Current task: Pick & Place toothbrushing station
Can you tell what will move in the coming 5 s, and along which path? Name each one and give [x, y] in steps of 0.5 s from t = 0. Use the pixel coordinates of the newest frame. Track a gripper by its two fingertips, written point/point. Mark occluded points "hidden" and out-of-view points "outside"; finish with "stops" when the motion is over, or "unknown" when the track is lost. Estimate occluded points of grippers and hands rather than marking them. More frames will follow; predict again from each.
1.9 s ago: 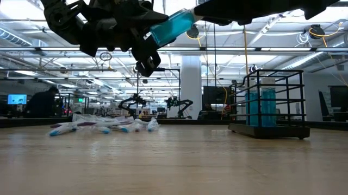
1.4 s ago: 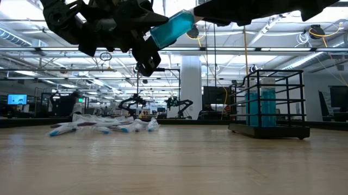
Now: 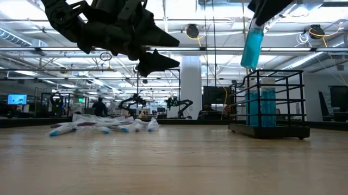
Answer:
teal mouthwash bottle: [253, 44] [255, 73] [252, 93] [252, 98] [253, 101] stops
robot's left gripper: [179, 64]/[178, 44] [179, 64]/[179, 46] [179, 65]/[179, 47] [179, 66]/[178, 48] [178, 67]/[178, 49] [178, 67]/[178, 48] [174, 67]/[176, 51] [109, 90]/[118, 86] [66, 109]/[85, 110] [61, 129]/[84, 130] [39, 123]/[62, 130]
robot's right gripper: [254, 28]/[251, 31] [253, 56]/[249, 58] [249, 75]/[245, 76] [245, 79]/[241, 80] [247, 79]/[240, 81] [245, 57]/[240, 62] [227, 16]/[223, 23] outside outside outside outside

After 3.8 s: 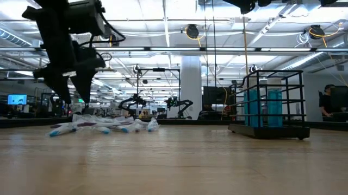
wrapped blue toothbrush: [65, 128] [63, 129] [60, 129] [57, 129] [57, 129] [61, 130] [59, 130] [35, 129] [74, 88] [143, 32] [173, 29]
wrapped purple toothbrush: [78, 124] [78, 124] [78, 124] [75, 124] [77, 124] [83, 124] [85, 125] [89, 126] [98, 127] stops
robot's left gripper: [72, 104]/[89, 103] [59, 122]/[80, 125] [50, 131]/[75, 133] [39, 114]/[60, 123] [20, 117]/[48, 124] [40, 125]/[67, 128] [50, 132]/[71, 133] [65, 131]/[67, 131] [97, 88]/[98, 88] [164, 6]/[165, 5] [184, 14]/[184, 12]

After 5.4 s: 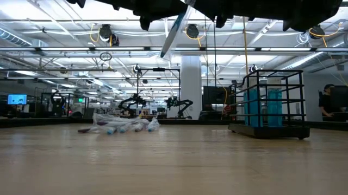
wrapped blue toothbrush: [176, 29] [176, 29] [209, 40] [242, 51] [257, 65] [259, 77] [258, 81] [257, 85] stops
robot's left gripper: [186, 10]/[186, 8] [185, 8]/[186, 3] [178, 20]/[178, 10] [177, 32]/[179, 24] [177, 32]/[179, 24] [177, 32]/[179, 23] [176, 33]/[178, 25] [176, 35]/[177, 27] [170, 27]/[170, 18] [130, 19]/[129, 9] [123, 63]/[125, 54]
robot's right gripper: outside outside [230, 2]/[230, 3] [248, 27]/[248, 27] [249, 54]/[249, 55] [251, 59]/[251, 60] [252, 46]/[253, 53] [252, 26]/[252, 36] outside/[257, 2] outside/[267, 8] [273, 0]/[263, 12]

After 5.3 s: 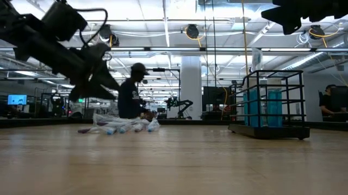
wrapped blue toothbrush: [105, 129] [105, 129] [100, 128] [95, 126] [92, 125] [90, 125] [89, 125] [88, 125] [88, 125] [90, 124] [94, 123]
wrapped purple toothbrush: [99, 127] [99, 127] [89, 126] [78, 126] [73, 126] [72, 126] [71, 126] [71, 126] [71, 126] [68, 126] [65, 126]
robot's left gripper: [117, 98]/[123, 90] [111, 121]/[120, 119] [74, 112]/[82, 117] [69, 112]/[79, 116] [69, 113]/[79, 118] [96, 114]/[105, 117] [82, 120]/[94, 122] [80, 119]/[91, 121] [75, 120]/[89, 121] [75, 128]/[89, 129] [87, 127]/[92, 127]

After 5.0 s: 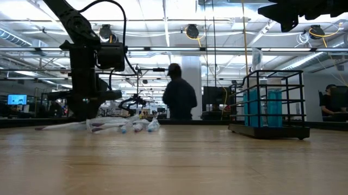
wrapped blue toothbrush: [94, 123] [110, 113] [139, 74] [157, 37] [163, 18] [177, 17] [190, 22] [191, 23] [191, 25] [191, 27] [200, 24]
wrapped purple toothbrush: [65, 126] [73, 121] [80, 124] stops
robot's left gripper: [87, 127]/[92, 127] [120, 114]/[120, 114] [150, 66]/[150, 66] [164, 24]/[164, 24] outside outside outside outside [196, 3]/[196, 2] [196, 4]/[196, 2] [179, 7]/outside
robot's right gripper: outside/[259, 11] outside/[257, 6] outside/[238, 10] [213, 3]/[214, 14] outside outside/[194, 0] outside/[195, 0] outside outside outside outside

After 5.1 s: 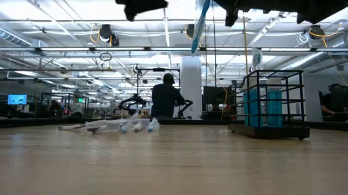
wrapped blue toothbrush: [202, 23] [234, 3] [253, 3] [258, 26] [257, 39] [259, 48] [257, 50] [254, 54] [256, 61] [258, 68] [259, 72]
robot's left gripper: [169, 5]/outside outside [120, 18]/[118, 7] [115, 21]/[112, 10] [115, 22]/[112, 11] [114, 25]/[112, 13] stops
robot's right gripper: outside outside outside outside [247, 13]/[247, 14] [248, 27]/[248, 27] [246, 29]/[246, 29] [243, 34]/[243, 35] [244, 37]/[245, 37] [247, 46]/[247, 47] [248, 52]/[249, 52]

